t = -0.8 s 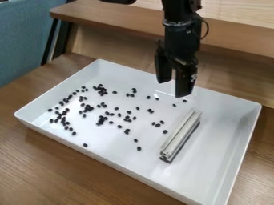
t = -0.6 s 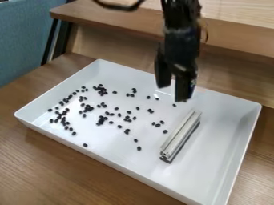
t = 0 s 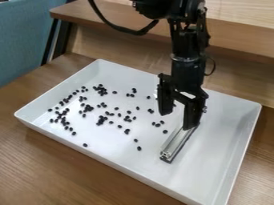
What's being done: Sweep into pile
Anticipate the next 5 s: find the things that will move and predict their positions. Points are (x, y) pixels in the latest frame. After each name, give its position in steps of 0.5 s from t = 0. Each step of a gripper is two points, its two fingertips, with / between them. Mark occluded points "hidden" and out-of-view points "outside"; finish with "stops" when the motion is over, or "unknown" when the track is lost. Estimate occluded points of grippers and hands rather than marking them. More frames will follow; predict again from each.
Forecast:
silver aluminum bar: (181, 135) (181, 135) (183, 136) (186, 139) (185, 149) (179, 157) (176, 157) (152, 145) (132, 135) (124, 119) (119, 108)
black beans: (101, 111) (101, 111) (101, 111) (101, 111) (101, 111) (101, 111) (101, 111) (101, 110) (100, 110) (98, 108) (97, 105)
black robot gripper: (166, 113)/(190, 128) (163, 121)/(190, 134) (166, 129)/(193, 142) (177, 137)/(197, 150) (177, 148)/(191, 158) (170, 156)/(183, 168) (170, 157)/(178, 170) (146, 144)/(156, 157) (127, 133)/(137, 144) (118, 117)/(127, 128) (113, 107)/(122, 116)

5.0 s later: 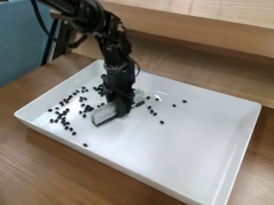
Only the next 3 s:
silver aluminum bar: (119, 108) (106, 108) (94, 108) (87, 108) stops
black beans: (97, 105) (93, 105) (89, 104) stops
black robot gripper: (113, 107)/(122, 116) (100, 106)/(111, 115) (88, 106)/(100, 114) (82, 106)/(95, 114) (81, 106)/(99, 115) (80, 103)/(103, 112) (81, 93)/(104, 100)

